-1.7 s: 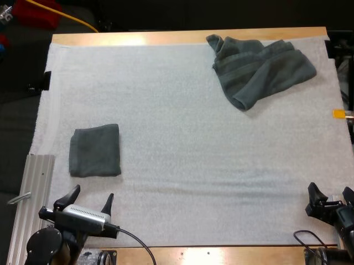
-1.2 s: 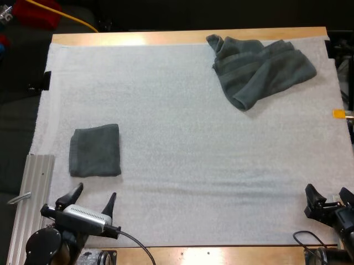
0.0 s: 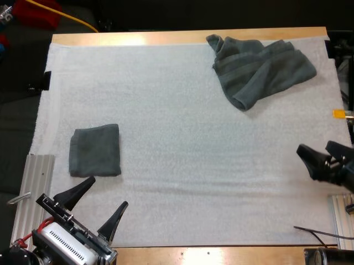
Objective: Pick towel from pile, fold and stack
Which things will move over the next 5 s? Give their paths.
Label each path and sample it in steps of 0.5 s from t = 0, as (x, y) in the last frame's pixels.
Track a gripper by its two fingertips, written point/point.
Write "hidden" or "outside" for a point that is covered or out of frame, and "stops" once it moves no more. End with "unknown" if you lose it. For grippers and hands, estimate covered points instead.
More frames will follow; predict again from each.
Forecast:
dark grey towel: (261, 73) (261, 73) (261, 73) (261, 73) (261, 73) (261, 73) (261, 74) (254, 81) (232, 101) (211, 122) (201, 139)
robot's left gripper: (95, 183)/(123, 205) (100, 185)/(126, 209) (100, 185)/(126, 209) stops
robot's right gripper: (301, 150)/(333, 138) (287, 114)/(314, 110) (261, 90)/(286, 96) (250, 86)/(272, 96) (242, 89)/(261, 102) (238, 89)/(252, 100) (242, 99)/(243, 99) (241, 81)/(242, 81) (206, 98)/(207, 98) (182, 124)/(183, 124) (173, 149)/(178, 144)

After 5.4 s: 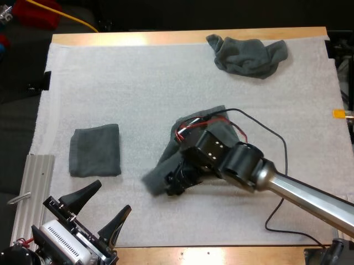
robot's left gripper: (101, 187)/(127, 210) (101, 187)/(127, 210) (106, 195)/(129, 214) (110, 188)/(132, 204) (111, 190)/(133, 205) (111, 193)/(133, 207) (111, 193)/(133, 207) (111, 193)/(134, 207) (111, 193)/(134, 207) (111, 193)/(134, 207) (113, 189)/(135, 202)
robot's right gripper: (165, 178)/(182, 153) (186, 166)/(207, 138) (204, 148)/(228, 124) (223, 120)/(248, 102) (215, 124)/(237, 109) (213, 122)/(234, 109) (212, 119)/(231, 109) (207, 123)/(225, 114) (205, 125)/(222, 118) (216, 125)/(220, 123) (222, 120)/(222, 120)

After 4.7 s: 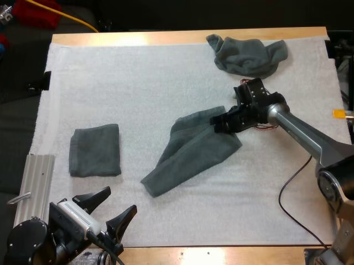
robot's left gripper: (111, 193)/(134, 207) (117, 182)/(138, 192) (133, 171)/(152, 176) (140, 163)/(159, 164) (140, 166)/(160, 163) (142, 167)/(161, 164) (144, 170)/(163, 165) (150, 172)/(168, 166) (156, 173)/(169, 168) (159, 173)/(160, 172) (156, 159)/(156, 159)
robot's right gripper: (218, 124)/(219, 124) (228, 127)/(228, 127) (235, 135)/(236, 134) (236, 135)/(236, 134) (236, 135)/(236, 134) (236, 135)/(236, 134) (236, 135)/(236, 134) (236, 135)/(236, 134) (236, 135)/(236, 134) (236, 135)/(236, 134) (237, 131)/(237, 130)

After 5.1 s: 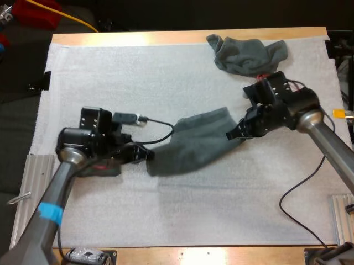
dark grey towel: (195, 144) (198, 131) (199, 148) (208, 178) (204, 198) (203, 200) (203, 190) (204, 182) (204, 178) (203, 175) (203, 173)
robot's left gripper: (155, 151)/(155, 151) (150, 115)/(151, 115) (145, 134)/(146, 134) (153, 166)/(153, 166) (152, 189)/(152, 189) (160, 179)/(160, 179) (159, 152)/(159, 152) (167, 144)/(168, 144) (168, 137)/(168, 137) (162, 131)/(162, 131) (157, 121)/(173, 125)
robot's right gripper: (239, 127)/(239, 127) (249, 115)/(249, 115) (263, 118)/(264, 118) (268, 154)/(268, 154) (258, 192)/(259, 192) (243, 180)/(243, 180) (232, 155)/(232, 155) (240, 136)/(240, 136) (237, 132)/(237, 131) (238, 125)/(239, 125) (239, 124)/(241, 122)

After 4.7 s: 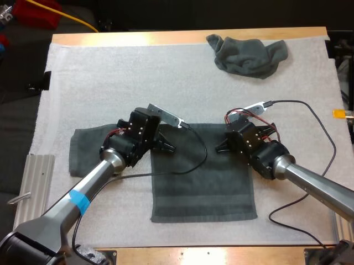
robot's left gripper: (161, 127)/(161, 127) (151, 119)/(174, 127) (142, 118)/(167, 126) (133, 142)/(160, 148) (138, 185)/(164, 194) (122, 207)/(149, 215) (123, 209)/(150, 217) (126, 212)/(152, 220) stops
robot's right gripper: (241, 124)/(242, 124) (235, 124)/(250, 115) (242, 136)/(269, 117) (252, 158)/(283, 140) (252, 193)/(283, 172) (253, 213)/(284, 193) (245, 226)/(275, 212) (234, 226)/(263, 219) (230, 209)/(257, 211) (228, 202)/(254, 205) (245, 208)/(254, 209)

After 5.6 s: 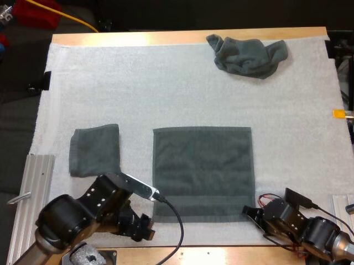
dark grey towel: (203, 174) (203, 174) (203, 174) (203, 174) (203, 174) (203, 175) (203, 175) (202, 178) (201, 183) (200, 185) (200, 175)
robot's left gripper: (130, 212)/(156, 220) (145, 214)/(169, 220) (150, 221)/(172, 222) (147, 213)/(168, 208) (151, 214)/(171, 209) (161, 216)/(178, 212) (167, 218)/(170, 217) (169, 216)/(170, 215) (164, 227)/(166, 227) (168, 225)/(169, 224) (174, 192)/(176, 191)
robot's right gripper: (254, 213)/(255, 213) (254, 213)/(255, 213) (253, 213)/(254, 213) (251, 213)/(252, 213) (251, 213)/(251, 213) (250, 213)/(251, 213) (249, 213)/(250, 213) (244, 204)/(245, 204) (243, 213)/(244, 213) (241, 210)/(242, 209) (238, 174)/(239, 174)

